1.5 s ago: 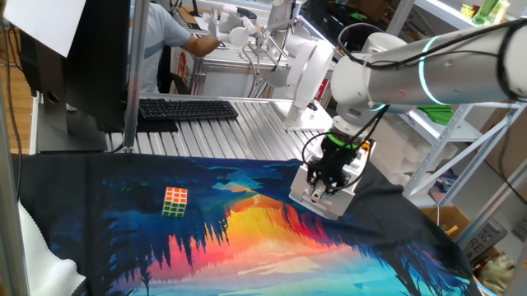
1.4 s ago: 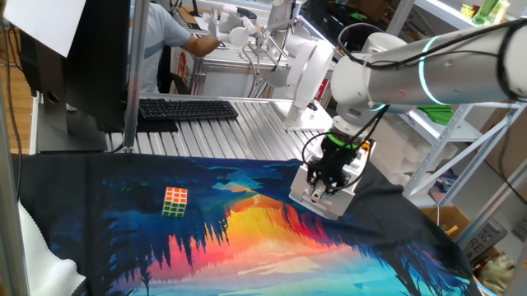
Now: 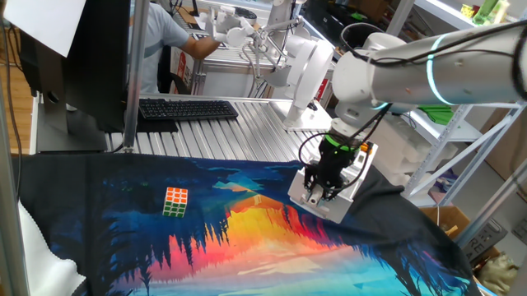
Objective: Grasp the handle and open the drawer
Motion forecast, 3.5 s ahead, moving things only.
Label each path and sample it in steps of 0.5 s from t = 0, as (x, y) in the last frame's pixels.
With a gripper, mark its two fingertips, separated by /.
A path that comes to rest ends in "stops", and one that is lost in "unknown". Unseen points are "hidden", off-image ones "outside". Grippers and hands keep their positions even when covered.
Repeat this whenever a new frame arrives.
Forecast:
white drawer with handle: (332, 180) (331, 183) (331, 187) (330, 190) stops
gripper: (308, 202)/(315, 206) (305, 207)/(312, 212) (303, 210)/(310, 215) (303, 217)/(310, 222) (302, 216)/(309, 221) (293, 211)/(316, 225) (297, 216)/(322, 227) (310, 225)/(326, 231)

